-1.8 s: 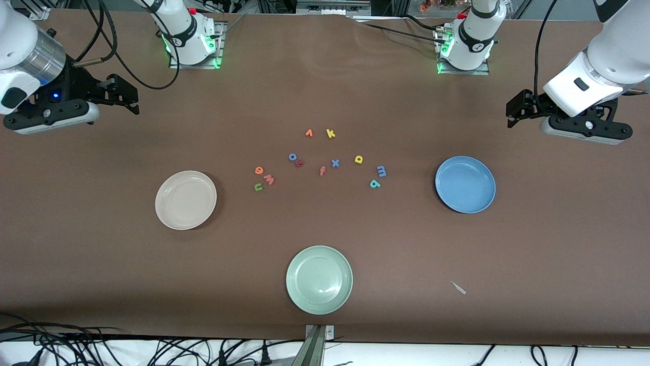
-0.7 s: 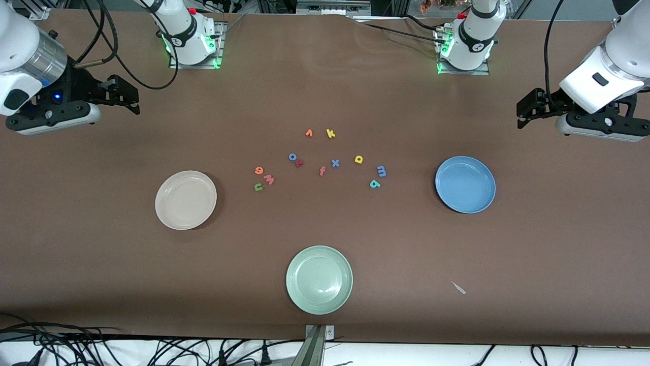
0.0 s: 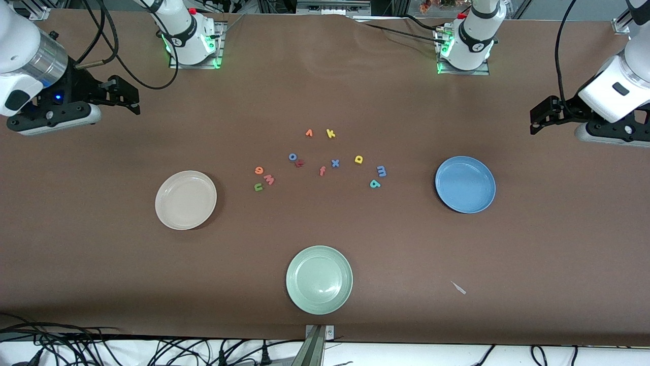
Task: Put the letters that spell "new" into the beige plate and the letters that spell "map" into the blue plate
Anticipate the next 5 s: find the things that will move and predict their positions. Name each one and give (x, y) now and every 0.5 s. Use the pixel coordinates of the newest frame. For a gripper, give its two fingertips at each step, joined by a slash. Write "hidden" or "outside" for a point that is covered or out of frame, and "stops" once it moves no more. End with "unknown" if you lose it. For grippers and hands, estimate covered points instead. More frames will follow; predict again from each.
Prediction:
robot's left gripper: (533, 131)/(575, 135) (531, 130)/(574, 134) (530, 127)/(573, 131) (534, 127)/(577, 131) (538, 133)/(581, 136) (537, 142)/(579, 145) (536, 142)/(578, 145) (535, 142)/(577, 145) (535, 142)/(577, 145) (532, 141)/(573, 145) (490, 153)/(527, 159)
robot's right gripper: (97, 121)/(137, 112) (97, 121)/(137, 112) (97, 121)/(137, 112) (97, 121)/(137, 112) (97, 121)/(137, 112) (97, 121)/(137, 112) (97, 121)/(137, 112) (97, 121)/(137, 112) (97, 121)/(138, 112) (102, 121)/(141, 112) (119, 121)/(157, 114)

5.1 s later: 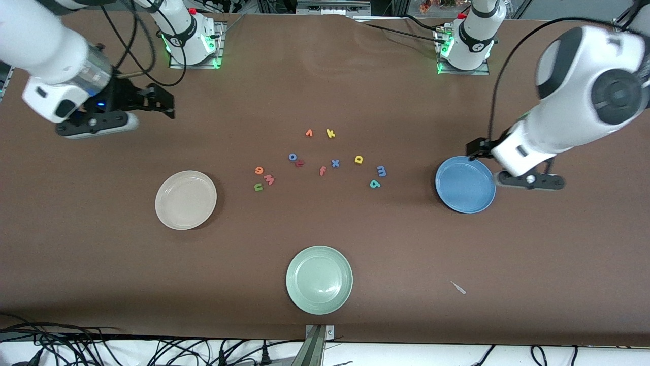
blue letter m: (381, 171) (381, 171) hidden hidden hidden hidden hidden hidden hidden (458, 187) (458, 187)
robot's left gripper: (473, 157)/(509, 160) (413, 182)/(443, 181) (379, 174)/(405, 172) (374, 169)/(399, 168) (373, 169)/(393, 168) (379, 171)/(386, 170) (404, 174)/(412, 174) (460, 182)/(468, 182) (442, 180)/(465, 182) (396, 184)/(423, 179) (371, 189)/(391, 177)
robot's right gripper: (133, 122)/(170, 116) (189, 120)/(225, 116) (227, 118)/(261, 117) (235, 129)/(265, 129) (238, 143)/(266, 143) (238, 156)/(264, 156) (239, 164)/(264, 165) (242, 164)/(267, 164) (240, 167)/(265, 167) (244, 168)/(266, 167) (249, 171)/(265, 170)

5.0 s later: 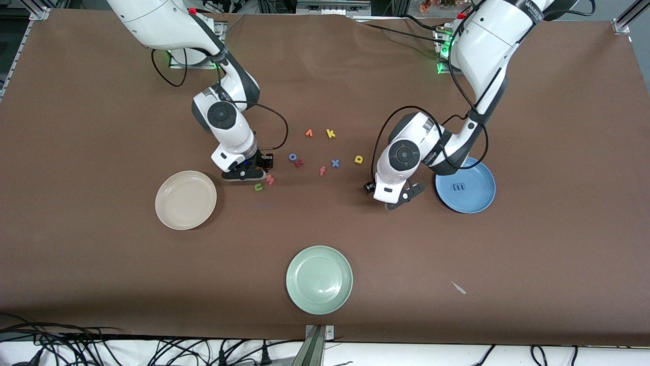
robot's left gripper: (371, 189)/(390, 177) (366, 188)/(381, 178) (370, 186)/(376, 181) (397, 181)/(404, 178) (448, 181)/(456, 179) (448, 179)/(456, 178) (436, 180)/(456, 179) (404, 172)/(432, 173) (380, 172)/(406, 168) (376, 175)/(397, 160) (363, 172)/(378, 153)
robot's right gripper: (250, 171)/(266, 170) (251, 172)/(267, 172) (254, 174)/(262, 174) (249, 175)/(257, 175) (217, 186)/(226, 185) (184, 195)/(192, 192) (187, 195)/(207, 190) (227, 186)/(249, 185) (246, 185)/(267, 185) (249, 190)/(269, 190) (246, 193)/(266, 193)

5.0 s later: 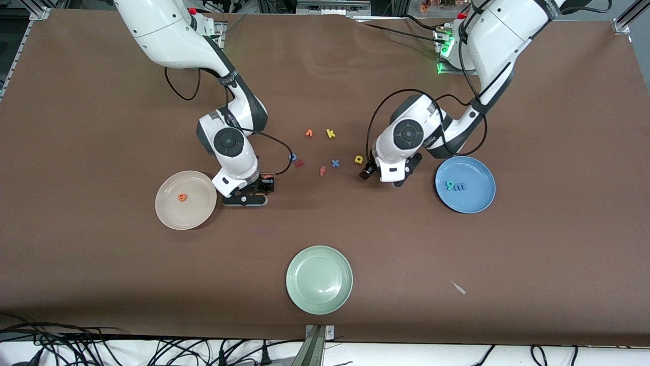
yellow letter a: (359, 160) hidden hidden hidden hidden hidden hidden hidden (472, 186) stops
robot's left gripper: (364, 173)/(379, 153) (353, 167)/(367, 147) (357, 162)/(362, 153) (358, 162)/(362, 156) (385, 165)/(391, 159) (446, 176)/(453, 172) (480, 182)/(487, 180) (463, 186)/(485, 181) (477, 174)/(512, 170) (515, 161)/(554, 168) (506, 143)/(545, 151)
robot's right gripper: (246, 193)/(266, 193) (247, 193)/(266, 193) (247, 190)/(265, 190) (247, 186)/(264, 185) (253, 186)/(263, 186) (243, 191)/(250, 190) (193, 197)/(200, 195) (188, 193)/(204, 189) (223, 178)/(247, 176) (258, 169)/(281, 171) (266, 177)/(291, 170)

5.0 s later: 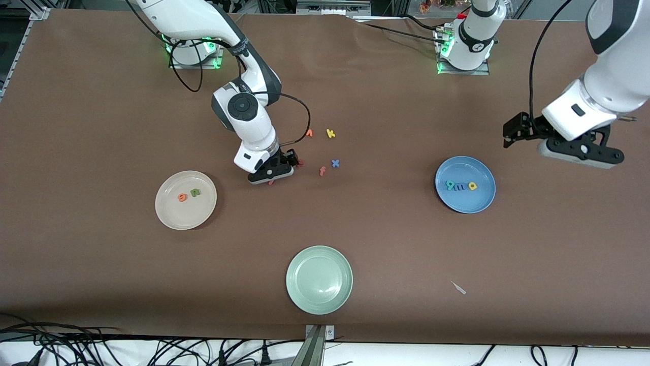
pink letter w: (269, 179) (269, 179) (269, 179) (269, 179) hidden hidden hidden hidden hidden (207, 194) (207, 194)
robot's left gripper: (506, 145)/(546, 153) (510, 133)/(548, 140) (510, 132)/(548, 139) (510, 131)/(548, 138) (510, 131)/(549, 138) (510, 131)/(549, 138) (511, 131)/(549, 137) (512, 130)/(551, 137) (512, 130)/(551, 137) (511, 129)/(549, 135) (510, 138)/(549, 145)
robot's right gripper: (266, 177)/(291, 170) (258, 183)/(279, 170) (259, 182)/(277, 170) (266, 181)/(273, 177) (253, 188)/(260, 184) (200, 196)/(207, 191) (197, 200)/(206, 193) (192, 201)/(210, 190) (187, 193)/(210, 185) (158, 179)/(194, 170) (134, 138)/(174, 130)

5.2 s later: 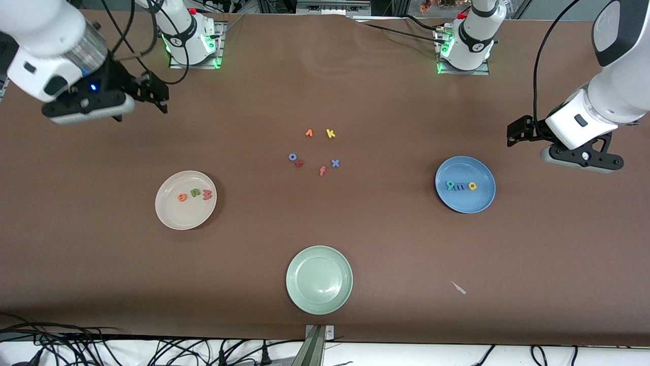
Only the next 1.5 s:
robot's right gripper: (123, 118)/(164, 110) (110, 108)/(151, 102) (93, 113)/(134, 110) (87, 114)/(128, 110)

